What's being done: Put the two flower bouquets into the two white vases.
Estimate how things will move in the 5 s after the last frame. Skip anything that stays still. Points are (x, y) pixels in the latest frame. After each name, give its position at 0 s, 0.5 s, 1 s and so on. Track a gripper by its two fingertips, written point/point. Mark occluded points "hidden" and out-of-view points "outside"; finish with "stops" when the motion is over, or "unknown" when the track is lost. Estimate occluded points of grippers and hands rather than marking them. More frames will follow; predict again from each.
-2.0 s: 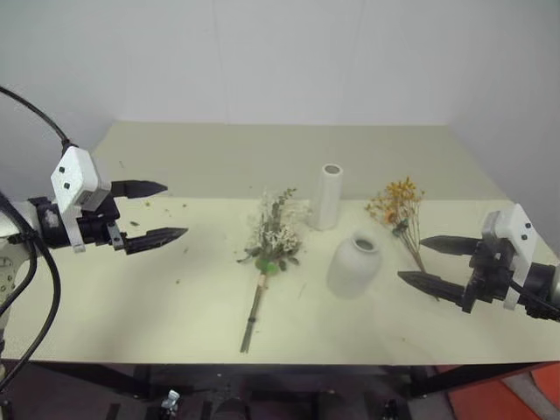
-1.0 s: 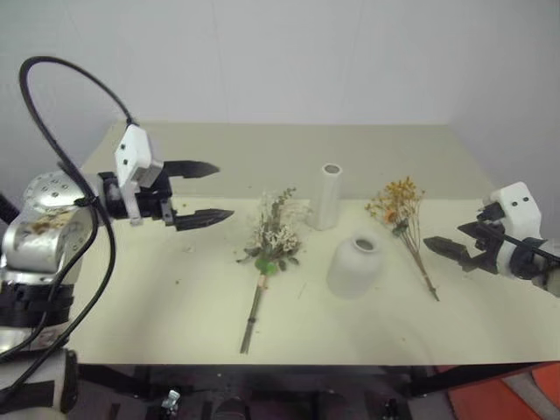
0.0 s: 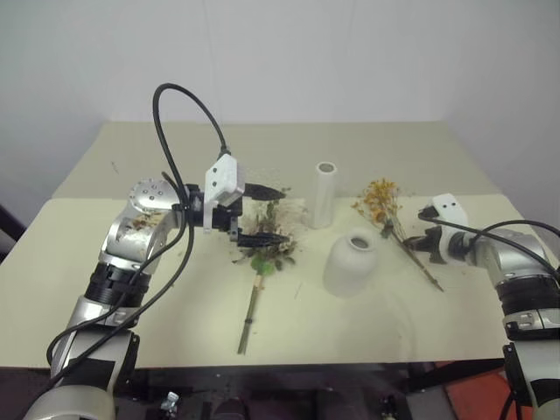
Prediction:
yellow dried flower bouquet: (389, 221) (410, 177) (418, 68) (374, 55) (338, 48) (338, 51) (338, 54) (336, 60) (339, 70) (323, 91) (318, 103)
left gripper: (286, 195)/(290, 239) (282, 192)/(286, 235) (279, 189)/(287, 231) (268, 178)/(281, 217) (260, 171)/(276, 207) (258, 173)/(273, 210) (256, 176)/(271, 213) (255, 178)/(270, 215) stops
right gripper: (418, 215)/(403, 242) (426, 202)/(429, 212) (417, 115)/(414, 119) (376, 97)/(372, 100) (339, 87)/(335, 89) (339, 90)/(334, 92) (338, 93)/(334, 95) (337, 100)/(333, 102) (338, 108)/(333, 110) (326, 130)/(321, 131) (330, 131)/(319, 130)

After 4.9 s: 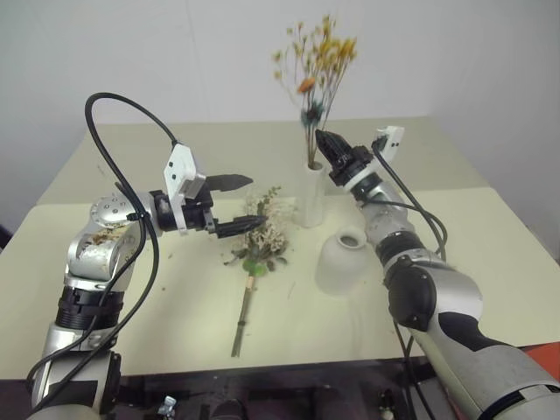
yellow dried flower bouquet: (315, 97) (328, 128) (325, 131) (332, 133) (338, 134) (344, 134) (347, 134) (347, 134) (354, 135) (348, 134) (347, 134)
pink rose and white flower bouquet: (260, 251) (260, 251) (262, 251) (266, 251) (270, 250) (275, 250) (279, 247) (252, 199) (240, 72) (325, 72) (367, 95)
left gripper: (254, 180)/(268, 218) (253, 180)/(267, 218) (248, 192)/(262, 222) (254, 238)/(262, 254) (259, 279)/(262, 284) (273, 277)/(277, 286) (276, 276)/(280, 283) (253, 240)/(256, 244) (264, 118)/(268, 121) (350, 134)/(354, 137) (386, 161)/(390, 166)
right gripper: (325, 131)/(316, 130) (349, 128)/(331, 129) (368, 145)/(350, 162) (381, 180)/(363, 207) (392, 208)/(373, 243) (404, 208)/(379, 244) (409, 208)/(380, 243) (408, 222)/(384, 259) (425, 230)/(400, 267) (461, 243)/(427, 278) (488, 252)/(446, 285)

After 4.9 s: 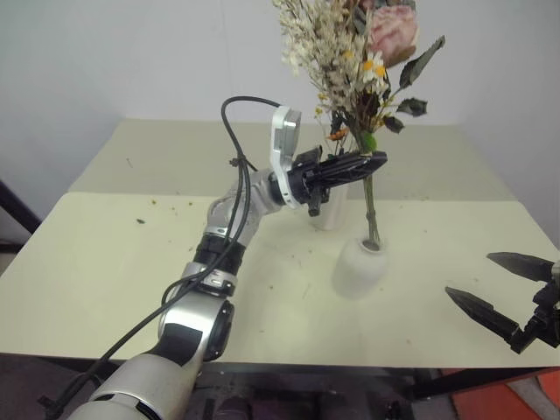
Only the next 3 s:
pink rose and white flower bouquet: (361, 89) (394, 118) (399, 138) (391, 161) (379, 166) stops
left gripper: (383, 154)/(388, 158) (396, 188)/(401, 195) (392, 201)/(398, 223) (374, 207)/(377, 247) (331, 191)/(327, 232) (267, 181)/(266, 222) (232, 177)/(238, 218)
right gripper: (487, 255)/(445, 288) (492, 243)/(446, 275) (485, 245)/(442, 276) (483, 246)/(440, 277) (485, 246)/(443, 275) (513, 247)/(472, 277) (534, 241)/(494, 272)

